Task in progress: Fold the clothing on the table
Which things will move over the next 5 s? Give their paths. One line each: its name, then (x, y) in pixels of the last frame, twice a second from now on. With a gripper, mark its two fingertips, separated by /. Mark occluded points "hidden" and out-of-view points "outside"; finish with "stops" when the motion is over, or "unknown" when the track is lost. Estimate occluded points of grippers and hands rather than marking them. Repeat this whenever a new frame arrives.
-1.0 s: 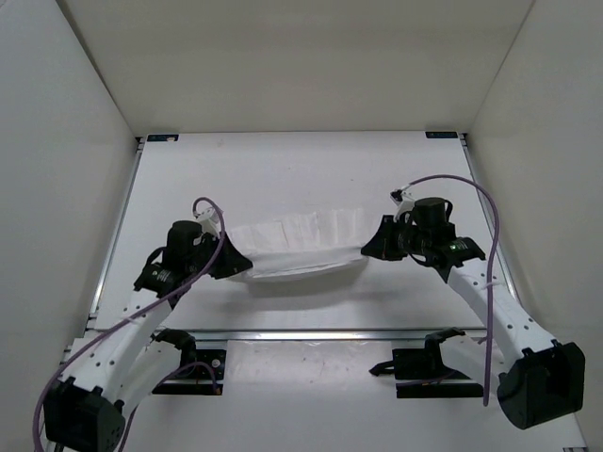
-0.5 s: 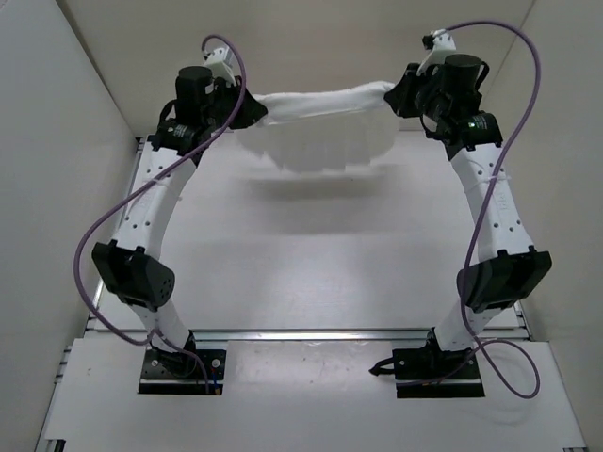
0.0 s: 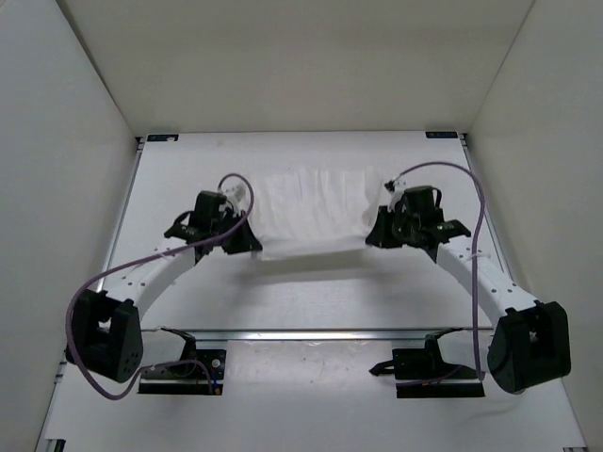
white pleated skirt: (312, 213) (305, 218) (307, 211) (307, 204) (307, 204) (307, 204) (308, 205) (310, 205) (314, 205) (318, 204) (323, 204)
robot's left gripper: (258, 245)/(258, 245) (251, 223)/(251, 222) (234, 202)/(257, 191) (267, 192)/(267, 192) (266, 223)/(266, 223) (257, 208)/(259, 207) (286, 195)/(286, 195) (271, 196)/(271, 196) (267, 203)/(267, 203) (272, 191)/(272, 191) (282, 213)/(282, 213)
robot's right gripper: (370, 239)/(372, 239) (362, 209)/(364, 209) (354, 183)/(380, 188) (368, 182)/(369, 182) (341, 211)/(342, 211) (359, 193)/(364, 195) (331, 185)/(332, 185) (345, 196)/(347, 196) (359, 181)/(378, 186) (379, 226)/(403, 235) (371, 208)/(393, 215)

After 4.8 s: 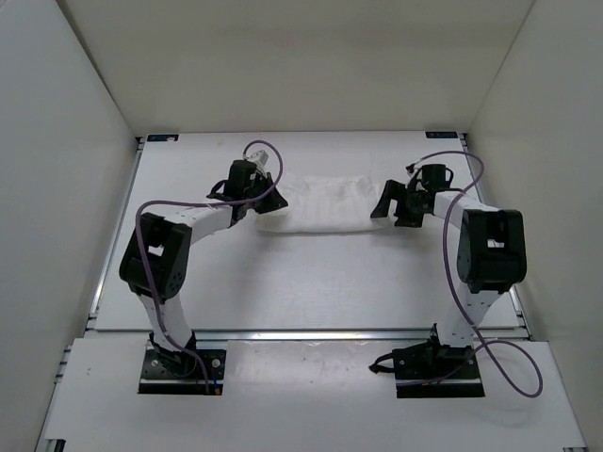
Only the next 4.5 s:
white pleated skirt: (321, 204) (325, 203) (327, 202) (317, 210) (305, 216) (292, 217) stops
robot's left gripper: (286, 203)/(286, 203) (278, 217)/(278, 217) (289, 216)/(289, 216) (308, 227)/(308, 227) (293, 231)/(293, 231) (257, 187)/(257, 187) (298, 239)/(298, 239) (274, 251)/(274, 251) (223, 190)/(248, 184) (203, 221)/(231, 215)
robot's right gripper: (373, 216)/(396, 224) (376, 210)/(387, 214) (374, 203)/(376, 204) (321, 173)/(323, 173) (292, 217)/(304, 217) (300, 191)/(302, 191) (305, 224)/(306, 224) (315, 223)/(316, 223) (340, 171)/(367, 172) (366, 220)/(397, 219)

